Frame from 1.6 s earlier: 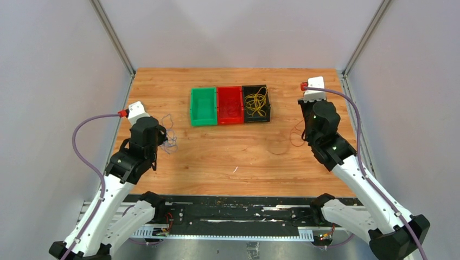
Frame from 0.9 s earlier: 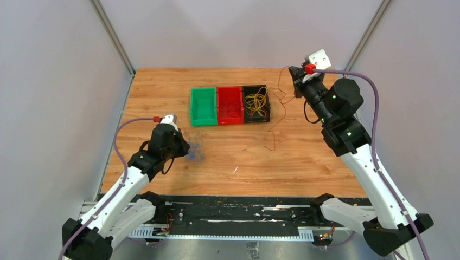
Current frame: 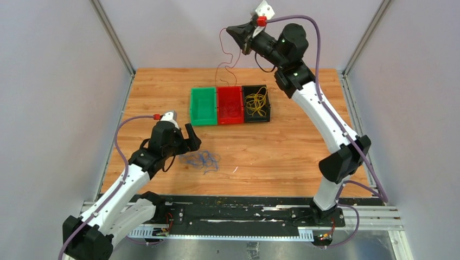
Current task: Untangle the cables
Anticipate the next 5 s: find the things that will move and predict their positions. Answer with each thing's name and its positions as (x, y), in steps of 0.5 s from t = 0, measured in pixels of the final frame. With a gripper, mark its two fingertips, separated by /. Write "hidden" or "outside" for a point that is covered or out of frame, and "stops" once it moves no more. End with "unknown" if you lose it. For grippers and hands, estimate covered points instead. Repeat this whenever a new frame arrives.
red cable: (229, 66) (227, 71) (226, 77) (228, 83) (230, 89) (230, 95) (230, 99) (230, 104) stops
robot's left gripper: (181, 145)/(200, 141) (174, 147)/(193, 142) (171, 148)/(192, 143) stops
robot's right gripper: (227, 28)/(227, 28) (220, 28)/(220, 28) (222, 38)/(222, 38) (226, 49)/(226, 49) (234, 54)/(234, 54) (231, 65)/(231, 65) (229, 79)/(229, 79) (228, 91)/(228, 91) (228, 102)/(228, 102) stops

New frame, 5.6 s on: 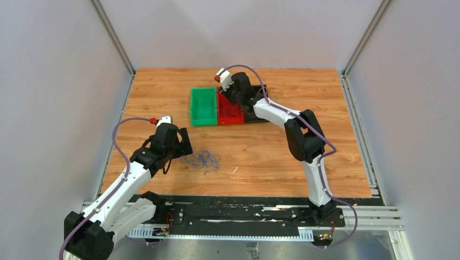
blue cable: (203, 161) (203, 161) (203, 161) (203, 161) (204, 161) (210, 161) (217, 159) (220, 154) (220, 147) (213, 132) (201, 121)
blue cable: (205, 162) (205, 162) (205, 162) (205, 162) (207, 162) (214, 161) (222, 158) (227, 156) (232, 153) (249, 149) (265, 149)
blue cable: (203, 159) (203, 159) (203, 159) (203, 159) (206, 159) (215, 158) (224, 156) (230, 153) (235, 151) (253, 148) (269, 149)
robot's left gripper: (169, 151)/(190, 146) (169, 151)/(190, 146) (172, 150)/(192, 145) (173, 151)/(193, 144) (174, 152)/(194, 146) (187, 148)/(205, 144) (187, 158)/(205, 154) (193, 160)/(203, 158) (192, 149)/(192, 148) (156, 126)/(157, 126) (131, 116)/(131, 116)
robot's right gripper: (227, 95)/(230, 92) (227, 94)/(238, 84) (230, 107)/(246, 94) (205, 161)/(215, 147) (208, 162)/(209, 159) (218, 152)/(218, 152) (228, 151)/(228, 151) (229, 154)/(229, 154) (236, 151)/(236, 151) (270, 148)/(270, 148) (293, 148)/(293, 148)

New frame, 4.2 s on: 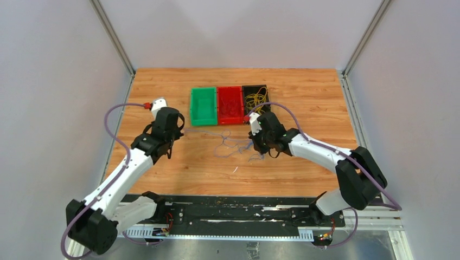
blue cable: (218, 138) (207, 127) (196, 116) (192, 101) (208, 96) (209, 94) (205, 99) (205, 108) stops
blue cable: (240, 149) (257, 149) (273, 148) (284, 148) stops
blue cable: (244, 148) (260, 149) (276, 150) (286, 150) stops
robot's left gripper: (174, 130)/(174, 130) (143, 123)/(144, 123) (131, 109)/(131, 109) (166, 83)/(167, 83) (183, 70)/(183, 70) (191, 72)/(191, 72) (196, 72)/(196, 72) (198, 90)/(198, 90) (200, 100)/(200, 100) (201, 100)/(202, 100) (199, 102)/(205, 103)
robot's right gripper: (255, 148)/(255, 148) (285, 146)/(285, 146) (293, 148)/(293, 148) stops

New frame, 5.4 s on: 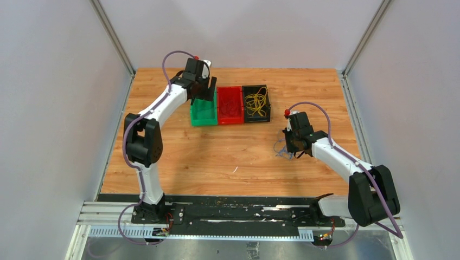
blue cable: (284, 148) (270, 148) (255, 149) (238, 156) (242, 148) (242, 141) (239, 143) (225, 144) (201, 150) (205, 141) (206, 112)
blue cable: (286, 150) (272, 149) (258, 149) (245, 149) (244, 140) (245, 137) (244, 137) (252, 143) (275, 157) (285, 160) (286, 161)
robot's left gripper: (196, 94)/(211, 97) (194, 92)/(214, 97) (211, 130)/(224, 138) (215, 144)/(225, 157) (224, 146)/(231, 163) (231, 135)/(239, 149) (227, 131)/(237, 145) (232, 127)/(232, 128) (209, 130)/(210, 130) (208, 122)/(208, 122) (195, 78)/(195, 78)
robot's right gripper: (290, 147)/(290, 147) (286, 146)/(287, 146) (256, 147)/(256, 147) (242, 143)/(242, 143) (241, 134)/(241, 133) (240, 132)/(240, 132) (241, 131)/(241, 131) (249, 133)/(250, 132) (281, 148)/(281, 148) (287, 149)/(287, 149) (287, 150)/(287, 150)

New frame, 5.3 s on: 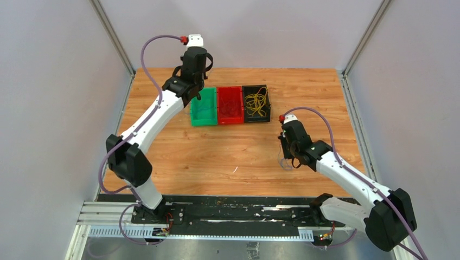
blue cable: (286, 161) (286, 160) (286, 160) (286, 159) (286, 159) (286, 159) (285, 159) (285, 158) (283, 157) (267, 148) (259, 145)
robot's left gripper: (195, 68)/(195, 68) (198, 67)/(198, 67) (197, 90)/(197, 90) (204, 95)/(204, 95) (210, 93)/(210, 93) (205, 99)/(206, 99) (204, 101)/(211, 98) (201, 94)/(216, 90) (194, 89)/(215, 85) (224, 126)/(236, 138) (248, 140)/(253, 150)
robot's right gripper: (287, 149)/(287, 149) (288, 149)/(288, 149) (289, 149)/(289, 149) (288, 149)/(288, 149) (288, 149)/(288, 149) (287, 149)/(288, 149) (287, 149)/(288, 149) (286, 149)/(287, 149) (281, 147)/(281, 147) (261, 136)/(261, 136) (255, 138)/(255, 138)

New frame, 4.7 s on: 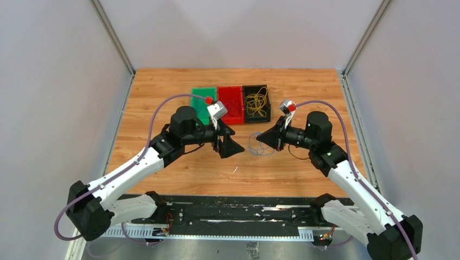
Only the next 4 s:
blue cable: (261, 144) (258, 144) (233, 126) (201, 99) (204, 105) stops
robot's left gripper: (236, 134)/(244, 149) (252, 143)/(252, 143) (229, 116)/(229, 116) (195, 85)/(196, 85) (195, 85)/(196, 85) (201, 103)/(201, 103) (199, 106)/(202, 106) (188, 88)/(208, 86) (157, 121)/(180, 116)
robot's right gripper: (257, 137)/(257, 137) (255, 139)/(255, 139) (258, 147)/(266, 135) (266, 140)/(282, 128) (271, 135)/(290, 126) (275, 134)/(295, 126) (276, 134)/(296, 127) (277, 134)/(297, 127) (285, 134)/(307, 132)

